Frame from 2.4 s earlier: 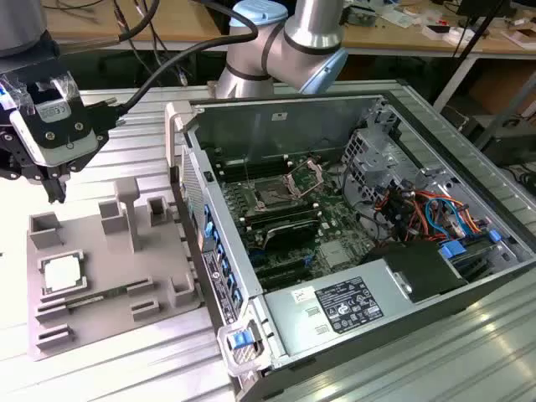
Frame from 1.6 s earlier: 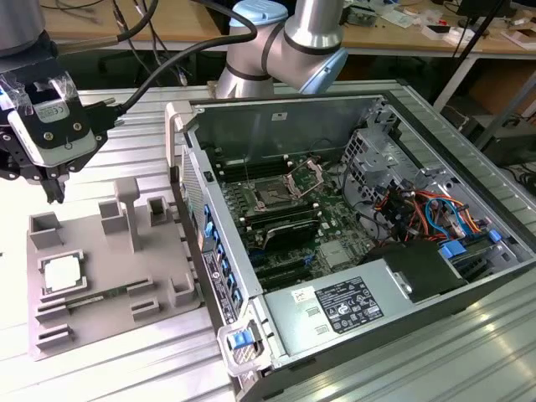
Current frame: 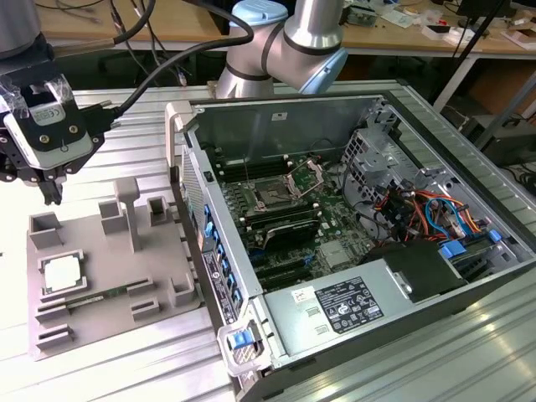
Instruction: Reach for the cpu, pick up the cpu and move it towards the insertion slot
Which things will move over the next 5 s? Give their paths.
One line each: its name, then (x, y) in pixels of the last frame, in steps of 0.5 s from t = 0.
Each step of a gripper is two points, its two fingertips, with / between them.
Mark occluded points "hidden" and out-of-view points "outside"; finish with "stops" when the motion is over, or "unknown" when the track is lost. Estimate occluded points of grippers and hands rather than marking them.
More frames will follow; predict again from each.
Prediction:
gripper: (56, 196)/(56, 197) (55, 197)/(54, 197) (54, 198)/(54, 198) (51, 201)/(51, 201) (51, 203)/(50, 203) (49, 204)/(48, 204) (49, 204)/(48, 204) (49, 205)/(48, 205) (46, 212)/(46, 212) stops

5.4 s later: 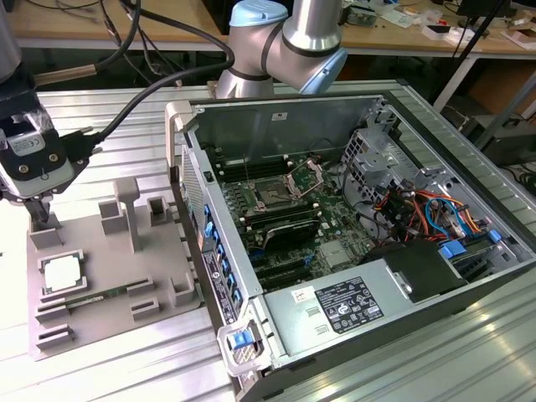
gripper: (44, 214)/(43, 214) (43, 215)/(43, 215) (43, 216)/(42, 216) (43, 216)/(42, 217) (43, 219)/(43, 219) (44, 220)/(43, 220) (44, 222)/(44, 222) (45, 223)/(44, 223) (46, 227)/(45, 227) stops

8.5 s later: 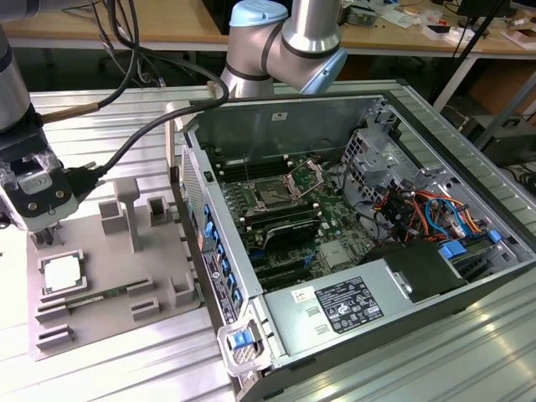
gripper: (49, 236)/(48, 236) (49, 237)/(48, 237) (49, 237)/(49, 237) (50, 238)/(49, 238) (50, 238)/(49, 238) (52, 243)/(52, 243) (53, 244)/(52, 244) (53, 245)/(52, 245) (53, 245)/(53, 245) (56, 250)/(55, 250) (56, 250)/(56, 251)

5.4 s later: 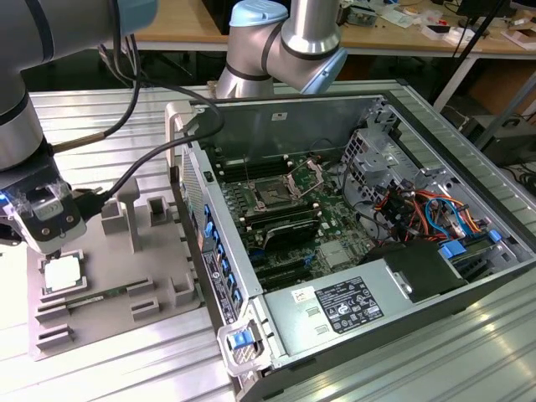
gripper: (56, 251)/(56, 251) (58, 254)/(57, 254) (58, 256)/(58, 256) (59, 257)/(58, 258) stops

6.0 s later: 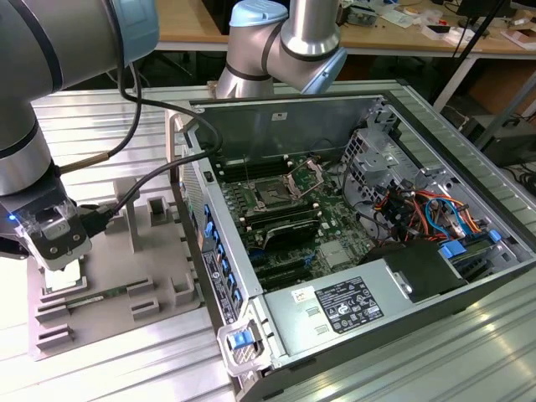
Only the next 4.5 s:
gripper: (61, 263)/(61, 263) (62, 264)/(61, 264) (62, 264)/(62, 264) (62, 265)/(62, 265) (63, 265)/(62, 265) (63, 265)/(62, 265) (63, 265)/(62, 266) (76, 262)/(49, 268) stops

